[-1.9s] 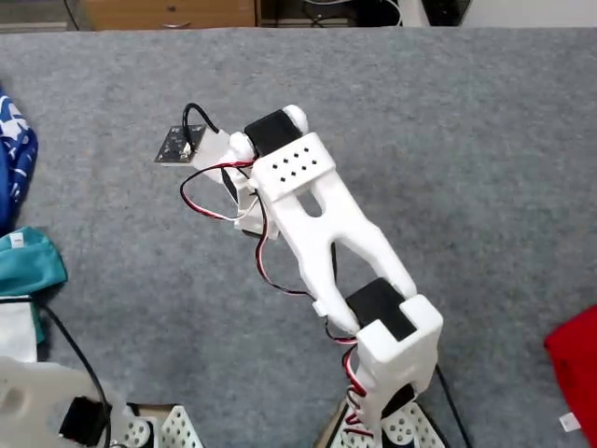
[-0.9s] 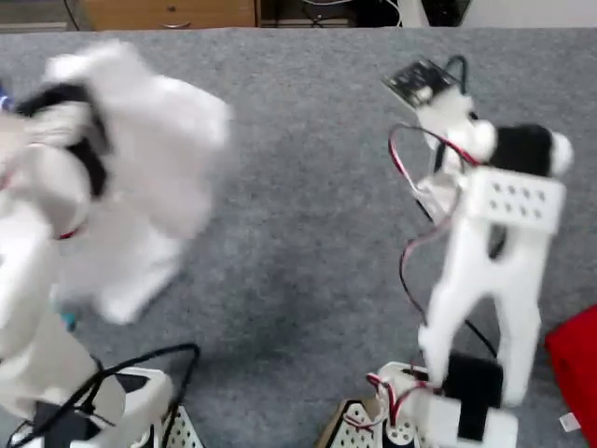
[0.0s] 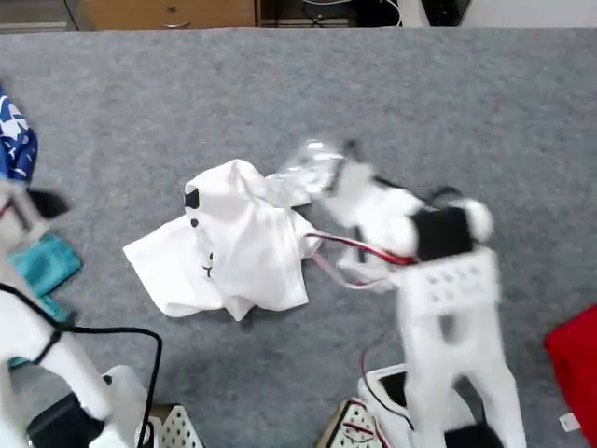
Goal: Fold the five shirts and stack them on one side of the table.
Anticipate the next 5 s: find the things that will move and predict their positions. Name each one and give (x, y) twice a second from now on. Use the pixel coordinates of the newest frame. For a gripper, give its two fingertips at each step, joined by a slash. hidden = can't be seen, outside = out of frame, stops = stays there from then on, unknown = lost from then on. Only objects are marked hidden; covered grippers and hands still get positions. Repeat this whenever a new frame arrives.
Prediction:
white T-shirt with cartoon print: (229, 241) (229, 241) (241, 222) (286, 201) (348, 224) (375, 236) (376, 238) (375, 237) (362, 238) (317, 254) (299, 265)
left gripper: (68, 204)/(2, 213) outside outside outside (80, 280)/(54, 275) (166, 240)/(136, 240) (271, 212)/(238, 211) (308, 211)/(269, 204) (269, 219)/(252, 214) (223, 285)/(214, 279) (217, 315)/(194, 304)
right gripper: (362, 271)/(392, 257) (243, 210)/(267, 202) (279, 157)/(294, 152) (352, 133)/(362, 129) (427, 218)/(438, 214) (465, 260)/(479, 252) (470, 269)/(489, 257) (469, 271)/(491, 259) (469, 271)/(491, 259) (465, 268)/(486, 256) (463, 268)/(484, 256)

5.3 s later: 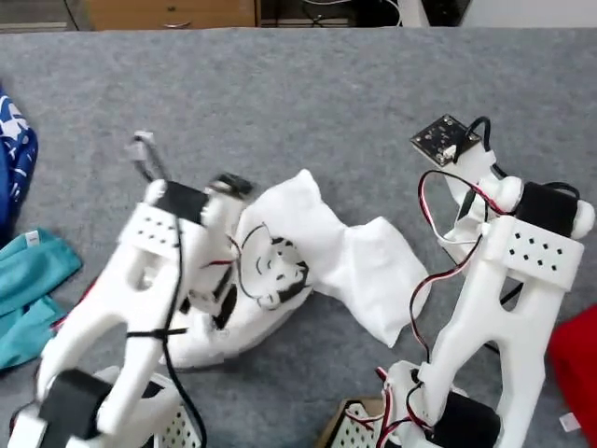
white T-shirt with cartoon print: (294, 271) (292, 272) (293, 272) (293, 272) (294, 272) (294, 272) (294, 272) (294, 272) (295, 266) (299, 239) (306, 246)
left gripper: (219, 327)/(185, 311) (248, 222)/(177, 224) (228, 239)/(177, 238) (207, 255)/(176, 251) (188, 271)/(172, 264) (173, 279)/(158, 272) (176, 279)/(162, 272) (176, 276)/(162, 269) (175, 280)/(161, 273) (175, 280)/(161, 273) (177, 242)/(163, 237)
right gripper: (462, 268)/(483, 256) (453, 266)/(475, 254) (431, 243)/(453, 232) (409, 219)/(432, 209) (378, 200)/(401, 193) (307, 194)/(328, 200) (319, 187)/(335, 192) (342, 165)/(360, 162) (301, 187)/(316, 184) (343, 140)/(354, 136) (356, 199)/(367, 193)

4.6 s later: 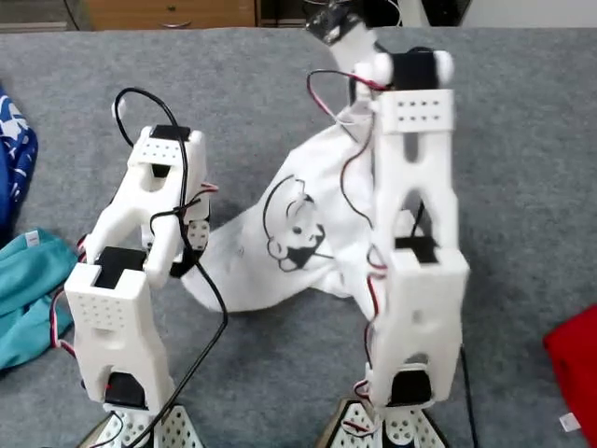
white T-shirt with cartoon print: (306, 227) (305, 251) (308, 272) (323, 280) (333, 284) (334, 285) (324, 276) (284, 247) (253, 228) stops
left gripper: (175, 276)/(161, 270) (177, 234)/(163, 229) (184, 202)/(171, 198) (211, 211)/(198, 207) (283, 234)/(271, 227) (340, 267)/(329, 259) (317, 254)/(307, 246) (261, 225)/(250, 219) (281, 220)/(250, 210) (342, 254)/(295, 233) (313, 238)/(296, 229)
right gripper: (357, 119)/(368, 115) (356, 219)/(366, 213) (364, 295)/(377, 282) (410, 278)/(437, 235) (513, 288)/(544, 257) outside outside outside outside outside outside

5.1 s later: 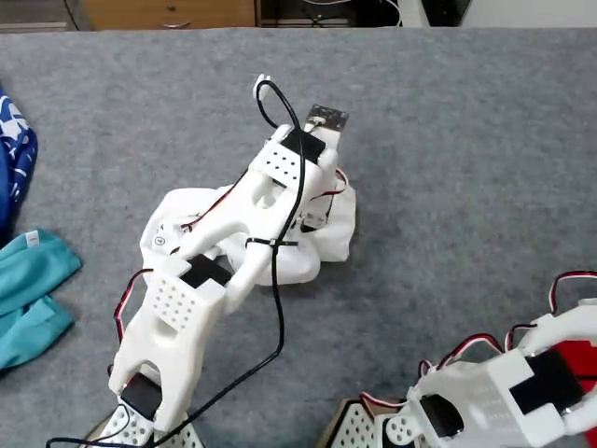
white T-shirt with cartoon print: (250, 229) (249, 220) (231, 202) (207, 198) (207, 200) (208, 200) (209, 201) (209, 202) (209, 202) (213, 196) (236, 199)
left gripper: (304, 232)/(295, 227) (287, 197)/(278, 192) (199, 105)/(188, 105) (112, 105)/(101, 108) (118, 108)/(106, 113) (120, 112)/(109, 117) (123, 115)/(111, 120) (124, 118)/(113, 122) (124, 118)/(113, 122) (121, 122)/(110, 126) (101, 142)/(90, 145)
right gripper: outside outside (515, 271)/(534, 271) (359, 191)/(384, 185) (311, 177)/(337, 169) (302, 183)/(328, 174) (294, 190)/(320, 178) (295, 191)/(316, 181) (304, 189)/(316, 182) (315, 166)/(326, 161) (369, 138)/(381, 134)

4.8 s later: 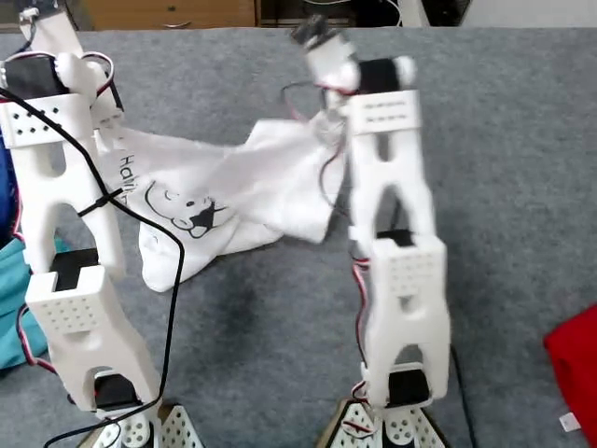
white T-shirt with cartoon print: (220, 189) (260, 215) (299, 241) (311, 259) (313, 260) (302, 229) (285, 212) (269, 202) (262, 201) (261, 212) (261, 213)
left gripper: (116, 128)/(104, 132) (80, 162)/(69, 166) (44, 197)/(34, 201) (16, 225)/(8, 229) (2, 232)/(0, 242) (3, 190)/(0, 199) (59, 161)/(52, 167) (129, 138)/(118, 141) (142, 114)/(131, 116) (164, 132)/(145, 133) (175, 150)/(148, 150)
right gripper: (332, 133)/(342, 129) (424, 145)/(439, 143) (516, 157)/(535, 157) (576, 159)/(587, 164) (595, 204)/(595, 216) (577, 87)/(593, 97) (484, 57)/(501, 60) (373, 61)/(387, 56) (403, 61)/(452, 45) (358, 97)/(407, 79) (315, 129)/(360, 109)

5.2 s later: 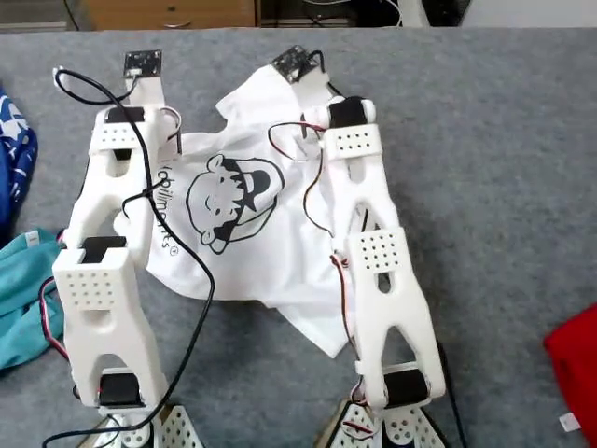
white T-shirt with cartoon print: (261, 213) (261, 219) (261, 224) (261, 224) (261, 224) (261, 224) (261, 224) (261, 224) (262, 224) stops
left gripper: (177, 154)/(147, 154) (173, 167)/(146, 165) (162, 203)/(143, 193) (161, 206)/(143, 196) (161, 206)/(143, 196) (169, 195)/(149, 189) (176, 187)/(154, 184) (182, 185)/(157, 180) (182, 187)/(158, 182) (177, 193)/(158, 188) (173, 199)/(158, 193)
right gripper: (307, 140)/(350, 119) (315, 165)/(346, 153) (339, 189)/(353, 185) (346, 135)/(370, 129) (283, 143)/(324, 123) (298, 139)/(337, 124) (302, 139)/(339, 125) (291, 143)/(327, 127) (296, 144)/(326, 130) (313, 144)/(334, 135) (329, 144)/(341, 139)

